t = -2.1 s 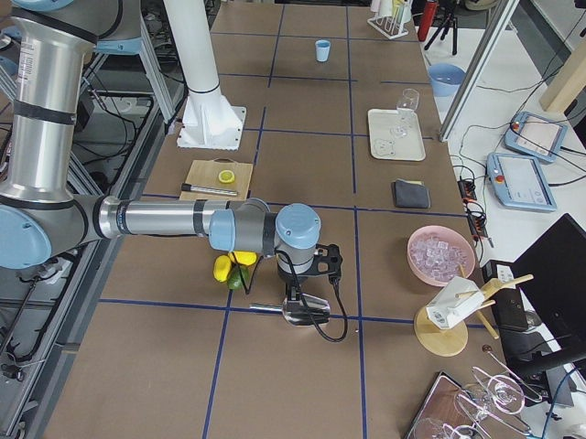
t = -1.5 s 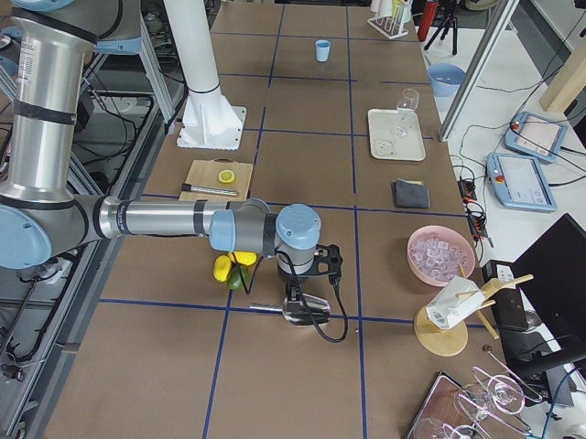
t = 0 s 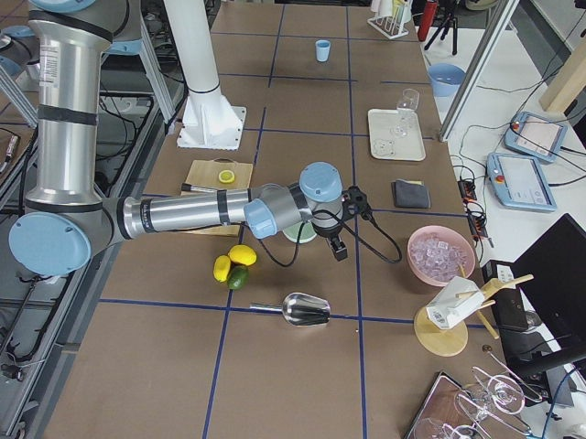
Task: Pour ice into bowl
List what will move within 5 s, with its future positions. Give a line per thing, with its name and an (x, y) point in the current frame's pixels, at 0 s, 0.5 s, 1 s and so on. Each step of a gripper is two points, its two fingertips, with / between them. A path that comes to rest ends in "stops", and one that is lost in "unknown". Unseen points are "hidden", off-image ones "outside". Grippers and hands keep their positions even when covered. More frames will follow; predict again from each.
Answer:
light green bowl: (300, 229) (300, 229) (300, 229) (303, 219) (308, 201) (314, 182) (331, 131) (330, 110) (327, 96) stops
robot's right gripper: (325, 231)/(339, 257) (311, 216)/(323, 240) (309, 223)/(320, 245) (314, 228)/(323, 244) (319, 232)/(319, 233) (326, 197)/(327, 198) (334, 140)/(334, 141) (336, 113)/(336, 114) (328, 107)/(328, 108) (327, 100)/(328, 109) (344, 100)/(347, 115)

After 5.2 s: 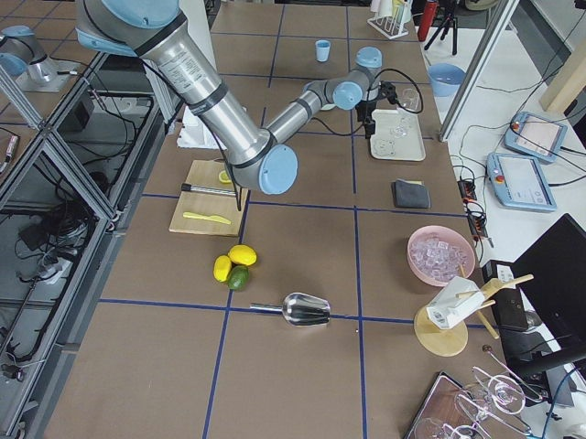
robot's left gripper: outside outside outside outside/(343, 4) (337, 6)/(333, 13) (328, 18)/(325, 26) (320, 30)/(319, 38) (316, 36)/(315, 45) (317, 43)/(316, 51) (319, 47)/(318, 57) (320, 47)/(320, 56)
robot's right gripper: (358, 118)/(364, 133) (379, 179)/(394, 197) (370, 246)/(387, 273) (334, 265)/(344, 295) (318, 260)/(326, 291) stops

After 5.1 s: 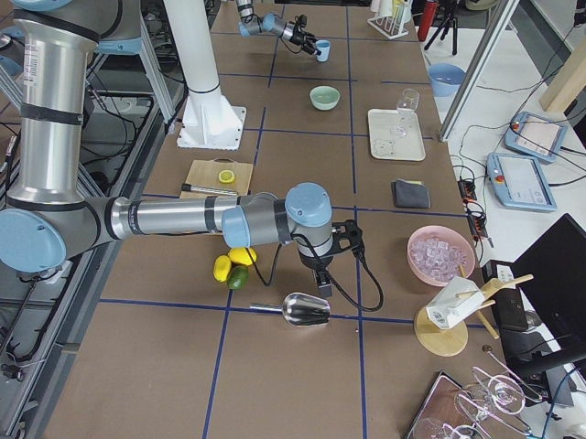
light blue cup: (322, 50) (322, 50) (322, 51) (322, 51) (323, 51) (325, 49) (327, 53) (330, 59) (333, 65) (332, 67) (331, 70)
robot's left gripper: (321, 47)/(320, 56) (323, 50)/(323, 59) (324, 51)/(324, 59) (325, 52)/(325, 60) (325, 54)/(325, 60) (328, 51)/(325, 60) (335, 54)/(330, 64) (338, 58)/(332, 71) (343, 64)/(337, 77) (345, 63)/(339, 75) (339, 67)/(334, 77)

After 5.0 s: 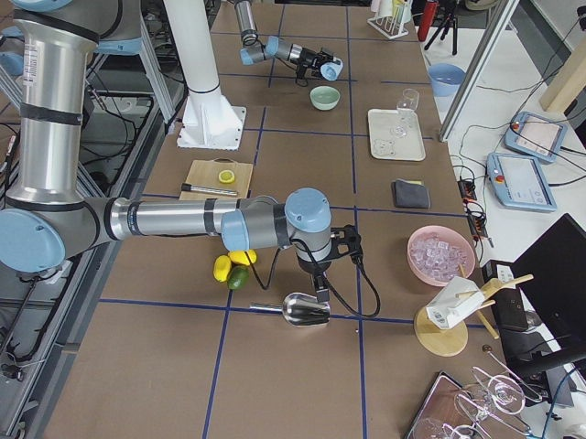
light blue cup: (331, 69) (329, 73) (328, 73) (328, 72) (328, 71) (325, 68) (322, 66) (321, 64) (320, 63) (321, 54) (322, 43)
robot's left gripper: (339, 67)/(334, 77) (335, 72)/(330, 81) (335, 73)/(331, 79) (335, 72)/(332, 77) (335, 71)/(332, 76) (335, 65)/(331, 75) (332, 63)/(326, 78) (327, 66)/(321, 77) (326, 66)/(321, 73) (327, 60)/(323, 67) (326, 44)/(324, 51)

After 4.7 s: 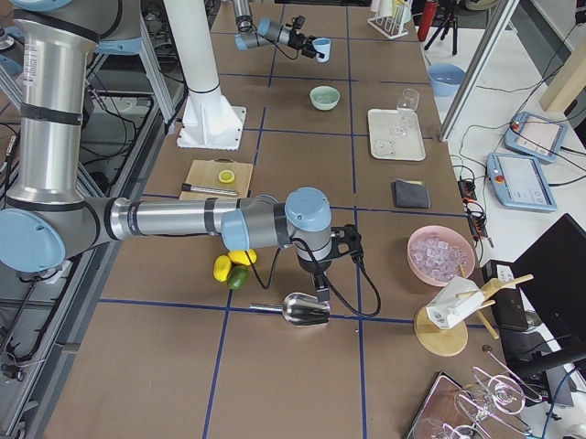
robot's left gripper: (327, 54)/(324, 61) (326, 41)/(324, 48) (325, 45)/(324, 53) (325, 51)/(324, 58) (325, 52)/(324, 59) (326, 45)/(323, 53) (332, 32)/(328, 41) (346, 8)/(339, 21) outside outside outside
robot's right gripper: (316, 264)/(323, 295) (315, 264)/(323, 295) (316, 263)/(323, 294) (316, 263)/(324, 294) (318, 262)/(325, 293) (318, 262)/(326, 292) (319, 260)/(327, 291) (323, 251)/(332, 280) (335, 218)/(347, 246) (344, 153)/(356, 177) (334, 105)/(342, 125)

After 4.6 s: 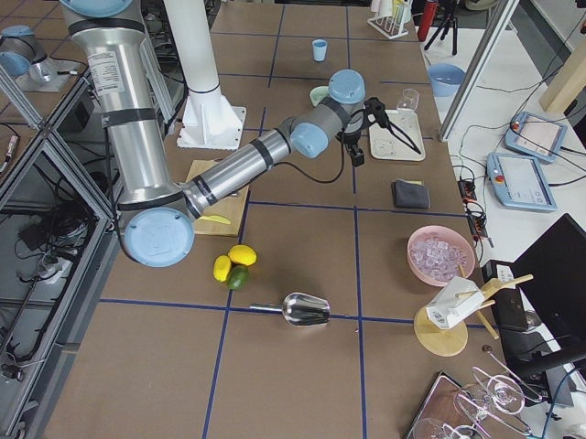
light green bowl: (324, 97) (324, 97) (324, 97) (324, 97) (324, 97) (327, 97) (332, 97) (342, 112) (344, 146) (332, 185) (316, 217)
robot's right gripper: (343, 146)/(356, 170) (332, 103)/(341, 123) (331, 89)/(335, 103) (329, 92)/(331, 103) (324, 102)/(326, 110) (324, 107)/(324, 107) (333, 106)/(333, 107) (344, 118)/(344, 119) (351, 152)/(351, 153) (334, 203)/(334, 204) (319, 230)/(319, 232)

